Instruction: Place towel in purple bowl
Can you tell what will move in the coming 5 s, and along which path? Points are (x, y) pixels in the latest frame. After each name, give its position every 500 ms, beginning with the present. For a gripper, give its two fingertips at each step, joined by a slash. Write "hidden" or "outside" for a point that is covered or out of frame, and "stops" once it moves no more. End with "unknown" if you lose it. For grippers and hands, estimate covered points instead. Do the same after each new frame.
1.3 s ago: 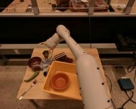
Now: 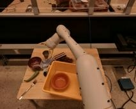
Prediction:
gray-blue towel: (46, 64) (46, 64) (46, 64) (46, 64) (46, 64) (46, 64) (46, 64) (46, 64) (46, 64) (45, 64) (45, 61)
robot's right gripper: (47, 57)/(37, 47) (47, 57)/(37, 47) (47, 57)/(37, 47) (48, 58)/(37, 49) (53, 58)/(42, 52) (54, 59)/(43, 52) (52, 59)/(40, 54) (52, 61)/(39, 58) (50, 62)/(43, 60) (49, 62)/(45, 61) (47, 58)/(47, 58)

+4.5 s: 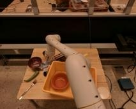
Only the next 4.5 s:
gray-blue towel: (45, 64) (45, 61) (43, 55) (40, 50) (36, 51) (33, 55) (34, 62) (34, 63) stops
robot's right gripper: (49, 62)/(45, 61) (47, 58)/(47, 58) (44, 50)/(44, 49) (41, 45)/(40, 45) (35, 47)/(34, 46) (33, 50)/(32, 50) (33, 57)/(33, 57) (33, 60)/(31, 59) (38, 63)/(27, 58) (38, 62)/(26, 56)

